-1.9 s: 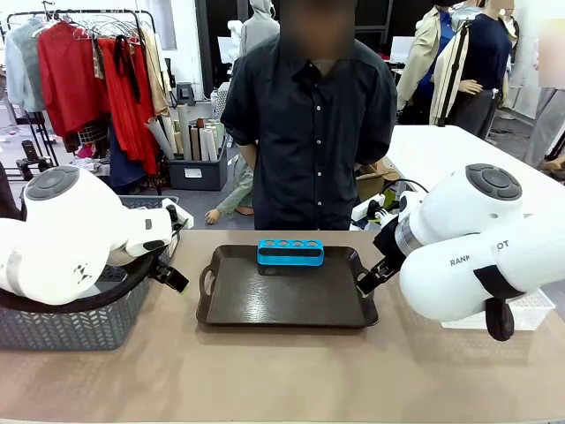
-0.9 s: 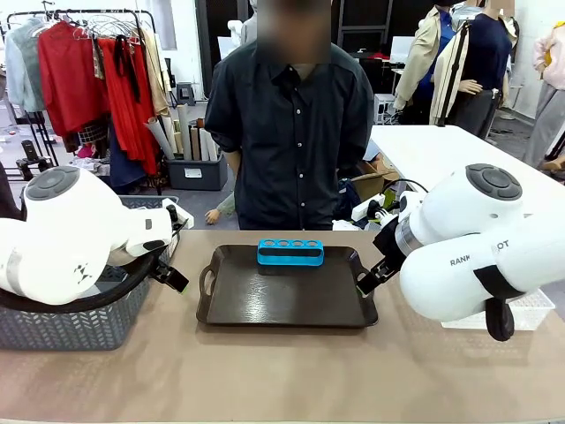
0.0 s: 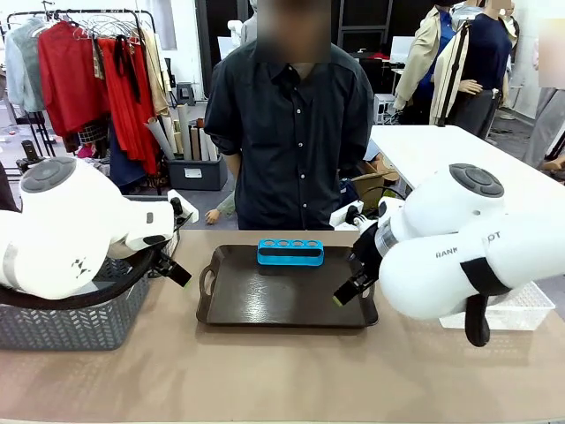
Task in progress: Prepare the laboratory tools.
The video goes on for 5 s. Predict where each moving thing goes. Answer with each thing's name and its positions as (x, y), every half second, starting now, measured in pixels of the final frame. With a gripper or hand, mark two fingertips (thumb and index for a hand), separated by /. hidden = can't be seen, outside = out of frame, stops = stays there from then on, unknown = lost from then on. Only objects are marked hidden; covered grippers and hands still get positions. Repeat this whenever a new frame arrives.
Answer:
hand on the left: outside outside (233, 241)/(226, 250) (234, 241)/(226, 251) (234, 241)/(227, 251) (234, 241)/(227, 251) (235, 241)/(228, 251) (242, 241)/(235, 251) (248, 241)/(241, 251) (248, 239)/(242, 248) (247, 236)/(241, 245)
hand on the right: outside outside outside outside outside outside outside outside (363, 236)/(370, 244) (395, 243)/(407, 251) (427, 255)/(444, 263)
robot's left gripper: (188, 284)/(161, 264) (191, 259)/(171, 232) (190, 258)/(171, 230) (190, 258)/(171, 230) (193, 257)/(179, 232) (161, 211)/(152, 187) (154, 175)/(144, 153) (161, 176)/(151, 156) (159, 175)/(148, 154) (159, 175)/(148, 154) (147, 187)/(135, 168)
robot's right gripper: (365, 281)/(338, 302) (356, 266)/(330, 284) (358, 258)/(332, 276) (357, 259)/(331, 276) (354, 244)/(329, 259) (371, 194)/(349, 204) (390, 172)/(372, 180) (400, 159)/(383, 167) stops

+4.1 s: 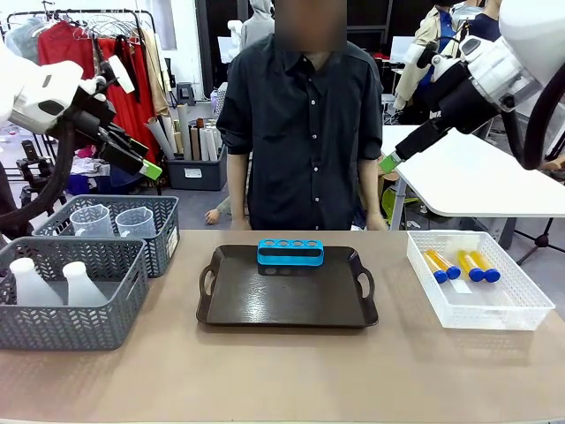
clear plastic measuring cup: (93, 227) (93, 227) (93, 227) (93, 227) (93, 227) (93, 227) (93, 227) (92, 227) (92, 227) (88, 216) (85, 186)
yellow test tube with blue cap: (471, 266) (469, 266) (467, 265) (457, 254) (412, 198) (341, 145) (303, 78) (299, 44) (301, 20) (309, 70) (316, 153)
hand on the right: (369, 233)/(378, 241) (401, 245)/(414, 253) (434, 258)/(451, 265) (452, 255)/(471, 260) (412, 189)/(422, 188) (343, 141)/(349, 126) (307, 72)/(305, 67) (305, 37)/(300, 33) (308, 14)/(304, 5) (309, 61)/(315, 47) (309, 143)/(322, 131)
robot's left gripper: (159, 175)/(148, 154) (159, 175)/(148, 154) (139, 189)/(127, 172) (108, 197)/(87, 186) (86, 217)/(56, 209) (88, 218)/(58, 211) (95, 238)/(66, 232) (97, 241)/(68, 235) (89, 243)/(73, 240) (81, 237)/(76, 236) (70, 200)/(65, 198)

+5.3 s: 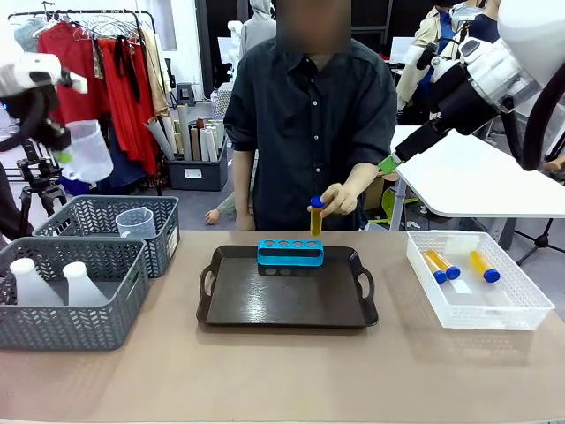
clear plastic measuring cup: (86, 152) (118, 102) (181, 116) (230, 134) (230, 135) (265, 162) (292, 192) (308, 233) (316, 259) (320, 270) (321, 278)
yellow test tube with blue cap: (316, 216) (313, 240) stops
yellow test tube with blue cap: (485, 267) (485, 267) (485, 267) (485, 267) (485, 267) (485, 267) (485, 267) (485, 267) (480, 266) (474, 266) (471, 262)
hand on the left: (252, 235)/(246, 244) (259, 229)/(253, 237) (263, 230)/(257, 239) (266, 234)/(260, 243) (265, 235)/(260, 244) (262, 236)/(256, 244) (261, 237)/(255, 246) (261, 238)/(255, 246) (263, 237)/(257, 246) stops
hand on the right: (308, 208)/(321, 202) (306, 231)/(317, 223) (342, 227)/(351, 223) (368, 219)/(373, 221) (361, 238)/(366, 246) (368, 236)/(375, 244) (402, 224)/(410, 226) (446, 237)/(461, 236) (466, 258)/(485, 262) (469, 267)/(490, 278) (468, 262)/(482, 275)
robot's left gripper: (68, 165)/(64, 163) (94, 114)/(91, 112) (158, 116)/(157, 113) (202, 142)/(202, 138) (203, 142)/(203, 138) (225, 157)/(225, 153) (270, 194)/(271, 191) (286, 232)/(287, 229) (296, 263)/(297, 260) (299, 267)/(300, 264) (300, 275)/(302, 270)

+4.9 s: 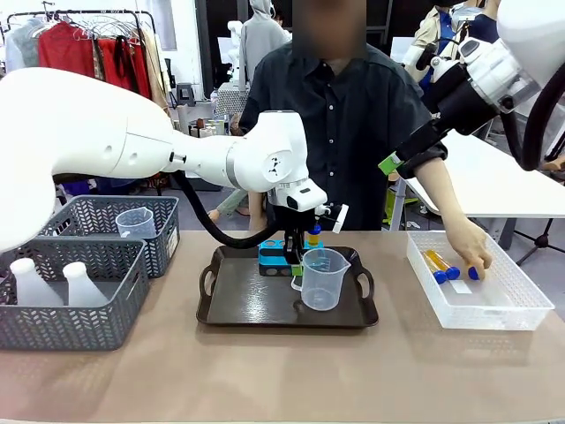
yellow test tube with blue cap: (471, 264) (472, 252) (454, 226) (368, 158) (317, 113) (295, 61) (294, 19) (293, 15) (290, 56) (293, 154) (297, 229)
hand on the left: (266, 236)/(260, 245) (263, 237)/(257, 246) (259, 238)/(253, 247) (252, 239)/(246, 248) (248, 240)/(242, 249) (245, 241)/(239, 250) (245, 243)/(238, 251) (245, 243)/(239, 252) (247, 242)/(240, 250) (249, 237)/(243, 246) (253, 233)/(248, 242)
hand on the right: (468, 264)/(482, 278) (468, 252)/(483, 260) (451, 224)/(464, 226) (367, 152)/(374, 142) (309, 107)/(314, 85) (286, 51)/(292, 29) (290, 10)/(295, 1) (290, 7)/(295, 0) (286, 45)/(288, 29) (290, 144)/(286, 126) (295, 221)/(289, 214)
robot's left gripper: (300, 275)/(302, 270) (298, 275)/(302, 261) (288, 249)/(295, 229) (275, 220)/(280, 200) (226, 164)/(226, 146) (165, 168)/(145, 153) (123, 201)/(90, 187) (130, 201)/(97, 186) (111, 200)/(72, 189) (90, 236)/(46, 229) (103, 267)/(60, 264)

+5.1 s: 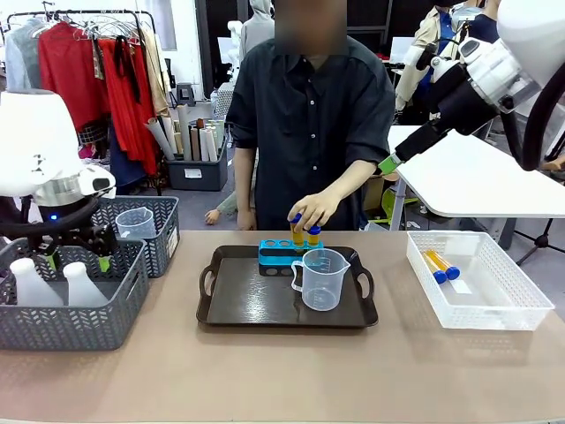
white conical flask: (85, 291) (85, 291) (83, 290) (80, 286) (77, 231) (79, 174) (106, 142) (109, 132) (131, 106) (187, 74) (236, 88)
orange-yellow test tube with blue cap: (443, 264) (443, 264) (443, 264) (443, 264) (443, 264) (443, 264) (443, 264) (424, 222) (377, 158) (318, 70) (306, 15)
hand on the left: (254, 232)/(249, 241) (262, 233)/(256, 242) (265, 237)/(259, 246) (266, 241)/(260, 250) (264, 238)/(258, 247) (262, 236)/(256, 245) (262, 233)/(257, 242) (260, 234)/(254, 243) (257, 237)/(251, 246) (254, 240)/(247, 249) (252, 241)/(246, 250)
hand on the right: (295, 225)/(289, 219) (312, 200)/(322, 205) (339, 217)/(348, 225) (361, 240)/(366, 248) (361, 234)/(368, 238) (374, 233)/(386, 234) (441, 261)/(462, 265) (419, 215)/(437, 218) (371, 152)/(385, 146) (312, 66)/(321, 50) (303, 10)/(309, 2)
robot's left gripper: (104, 270)/(60, 267) (101, 280)/(60, 279) (90, 283)/(69, 282) (88, 275)/(68, 274) (72, 224)/(51, 223) (86, 150)/(64, 146) (110, 124)/(89, 119) (106, 125)/(85, 121) (130, 87)/(109, 81) (188, 48)/(171, 38) (243, 75)/(231, 63)

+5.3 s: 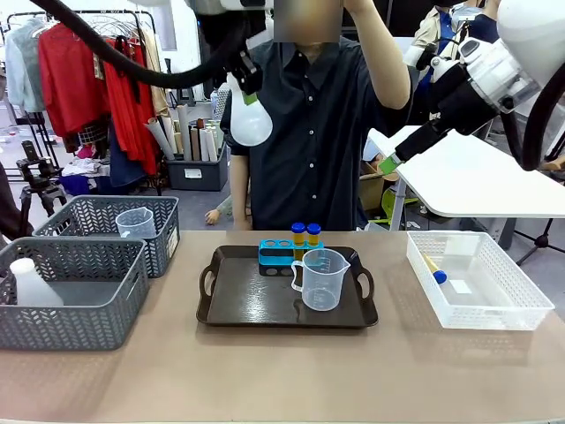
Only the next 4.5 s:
white conical flask: (249, 112) (253, 176) (257, 222) (254, 252) (245, 258) (240, 254) (241, 255) (241, 255) (244, 256) (252, 266)
orange-yellow test tube with blue cap: (305, 2) (305, 3) (293, 78) (281, 178) (279, 216) (284, 238) stops
hand on the left: (251, 242)/(245, 251) (251, 242)/(245, 251) (251, 240)/(245, 249) (253, 237)/(247, 245) (254, 234)/(248, 243) (257, 232)/(251, 241) (261, 230)/(256, 238) (263, 234)/(257, 243) stops
hand on the right: (307, 0)/(313, 0) (307, 0)/(313, 0) (290, 73)/(293, 54) (281, 172)/(281, 158) (277, 215)/(271, 203) (284, 231)/(278, 225) (306, 183)/(320, 189) (355, 225)/(365, 231) (368, 233)/(375, 241) (365, 229)/(372, 235)
robot's left gripper: (251, 105)/(241, 91) (256, 170)/(249, 156) (260, 217)/(255, 203) (258, 247)/(254, 233) (248, 248)/(244, 234) (244, 243)/(239, 230) (245, 244)/(240, 231) (245, 244)/(240, 231) (246, 245)/(241, 231) (258, 252)/(254, 239)

